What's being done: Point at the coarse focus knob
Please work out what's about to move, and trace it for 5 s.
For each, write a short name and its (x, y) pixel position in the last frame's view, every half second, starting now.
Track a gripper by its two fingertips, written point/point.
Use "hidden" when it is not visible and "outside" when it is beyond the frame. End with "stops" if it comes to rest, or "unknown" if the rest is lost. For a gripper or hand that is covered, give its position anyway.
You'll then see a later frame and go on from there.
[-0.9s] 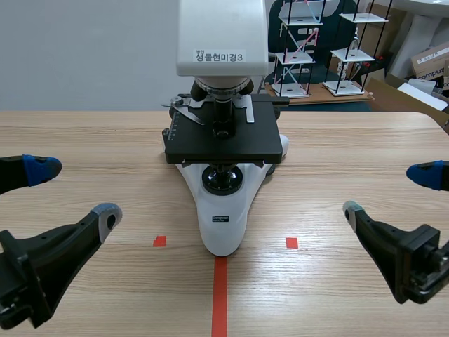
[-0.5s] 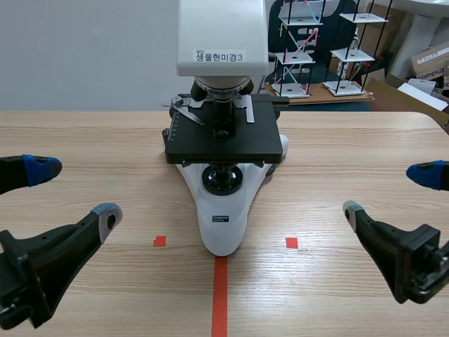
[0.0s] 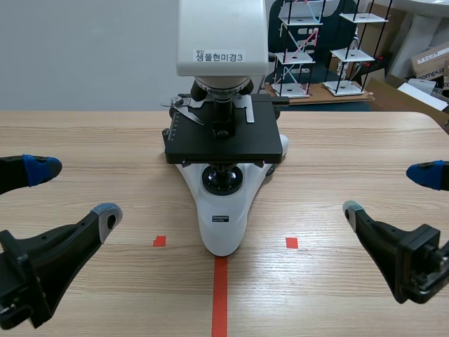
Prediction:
robot's right gripper: (363, 204)/(423, 172) (363, 204)/(423, 172) (402, 164)/(403, 164) outside (372, 50)/(373, 50) outside (330, 35)/(330, 35) (326, 44)/(326, 44) (327, 53)/(327, 53) stops

